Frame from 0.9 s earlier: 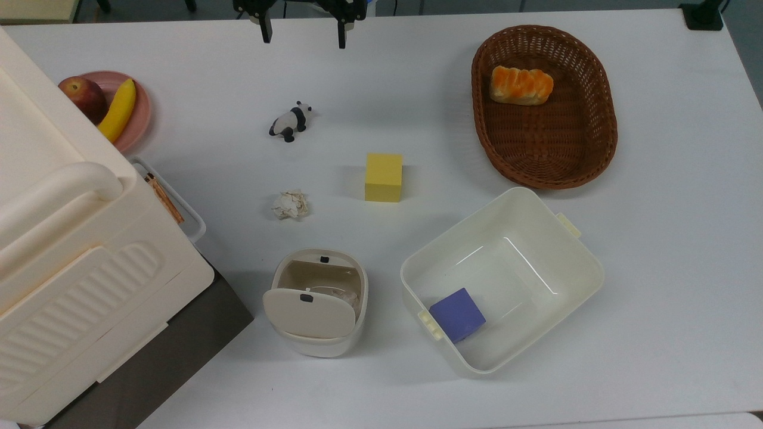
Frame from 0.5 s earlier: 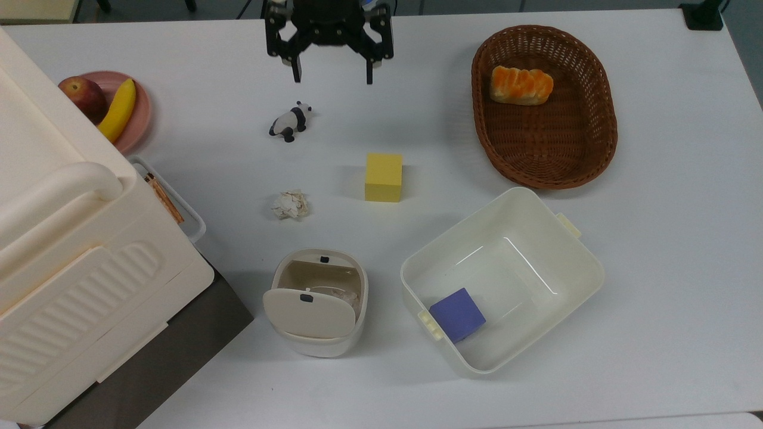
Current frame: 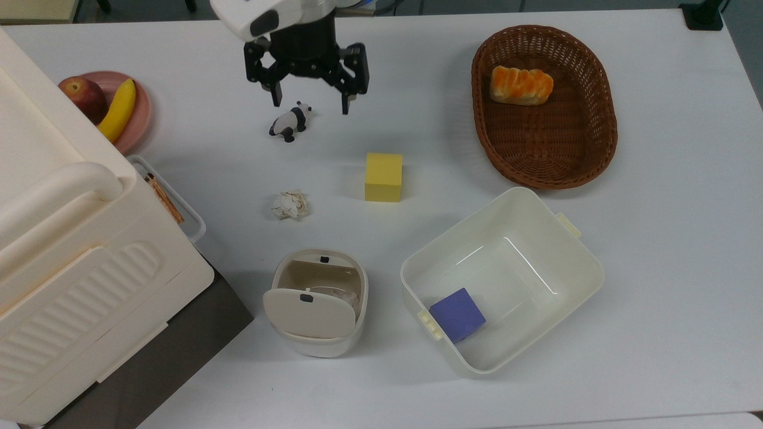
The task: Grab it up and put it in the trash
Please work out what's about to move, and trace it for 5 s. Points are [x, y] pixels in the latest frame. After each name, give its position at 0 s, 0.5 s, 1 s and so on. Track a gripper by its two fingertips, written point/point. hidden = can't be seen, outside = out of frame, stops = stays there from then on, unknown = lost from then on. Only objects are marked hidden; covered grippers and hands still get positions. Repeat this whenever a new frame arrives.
crumpled white paper ball: [290, 205] [290, 205] [290, 205] [290, 205] [285, 204] [287, 203] [299, 189] [325, 245] [328, 262] [316, 282] [311, 290]
gripper: [281, 103]/[343, 110] [255, 142]/[311, 156] [256, 170]/[308, 183] [258, 190]/[308, 202] [267, 199]/[292, 205] [274, 208]/[280, 209] [293, 186]/[299, 187] [315, 250]/[321, 251] [318, 265]/[326, 266] [284, 259]/[346, 264] [268, 184]/[335, 195]

